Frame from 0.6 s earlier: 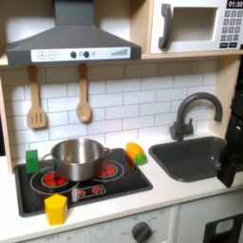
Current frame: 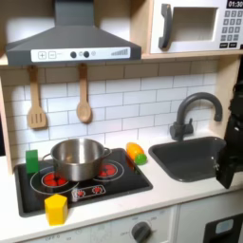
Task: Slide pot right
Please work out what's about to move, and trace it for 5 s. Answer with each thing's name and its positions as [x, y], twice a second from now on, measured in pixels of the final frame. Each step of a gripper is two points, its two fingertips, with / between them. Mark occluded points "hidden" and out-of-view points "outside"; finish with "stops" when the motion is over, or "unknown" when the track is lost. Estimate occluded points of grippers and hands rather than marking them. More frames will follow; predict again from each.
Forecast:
black robot gripper: [227, 188]/[241, 181] [206, 180]/[225, 174] [184, 173]/[208, 166] [163, 166]/[189, 159] [140, 160]/[166, 154] [117, 154]/[142, 149] [98, 148]/[121, 144] [87, 148]/[110, 145] [78, 151]/[101, 148] [72, 155]/[95, 151] [72, 157]/[95, 154]

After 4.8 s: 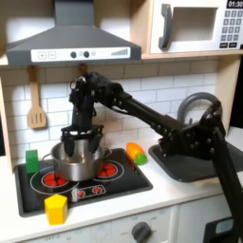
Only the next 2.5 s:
stainless steel pot: [78, 159] [83, 159] [88, 159] [94, 159] [103, 159] [110, 159]
black robot gripper: [70, 156]/[93, 153] [76, 160]/[99, 156] [83, 163]/[106, 160] [90, 163]/[113, 160] [101, 160]/[124, 158] [108, 160]/[130, 159]

